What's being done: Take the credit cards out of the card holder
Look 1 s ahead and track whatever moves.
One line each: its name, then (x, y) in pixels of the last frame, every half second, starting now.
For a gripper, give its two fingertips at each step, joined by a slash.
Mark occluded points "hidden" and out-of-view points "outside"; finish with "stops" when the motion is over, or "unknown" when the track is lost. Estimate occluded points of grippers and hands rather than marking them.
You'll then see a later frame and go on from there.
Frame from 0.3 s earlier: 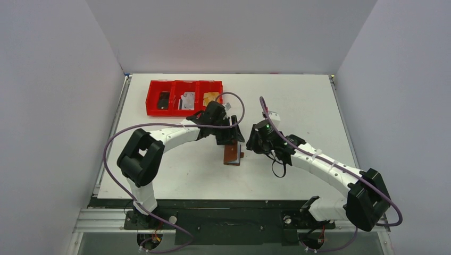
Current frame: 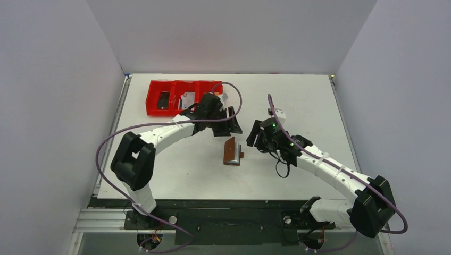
robot's left gripper: (231, 134)/(241, 131) (206, 115)/(219, 113) (199, 121)/(211, 119)
robot's right gripper: (248, 140)/(261, 143) (251, 127)/(265, 132) (250, 125)/(264, 130)

